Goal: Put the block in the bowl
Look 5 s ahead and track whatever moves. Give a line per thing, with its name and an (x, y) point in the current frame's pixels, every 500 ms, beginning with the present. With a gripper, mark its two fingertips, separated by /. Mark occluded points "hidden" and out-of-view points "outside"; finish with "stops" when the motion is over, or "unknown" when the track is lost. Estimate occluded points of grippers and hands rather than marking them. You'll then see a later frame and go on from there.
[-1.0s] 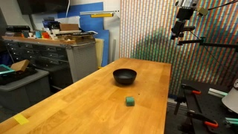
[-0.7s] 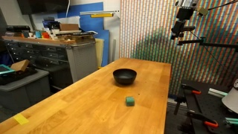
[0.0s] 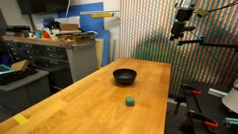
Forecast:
green block: (130, 101) (130, 101) (130, 101) (130, 101) (130, 101) (130, 101) (130, 101) (129, 101) (127, 100) (125, 91) (122, 75)
gripper: (175, 39)/(171, 40) (172, 43)/(165, 44) (166, 51)/(155, 51) (161, 62)/(148, 62) (156, 74)/(142, 76) (149, 87)/(134, 89) (140, 98)/(124, 100) (132, 103)/(123, 105) (130, 102)/(122, 103) (128, 94)/(120, 95) (124, 78)/(116, 77)

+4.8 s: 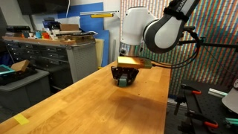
green block: (123, 82) (120, 65) (121, 60) (121, 65) (121, 70) (122, 74) (123, 76) stops
gripper: (126, 85)/(118, 85) (122, 68)/(115, 66) (123, 62)/(117, 61) (123, 68)/(117, 67) (124, 72)/(118, 72) (125, 76)/(120, 75) (126, 76)/(118, 76) (127, 73)/(115, 72) (128, 66)/(116, 66) (133, 61)/(122, 62) (135, 58)/(124, 59)

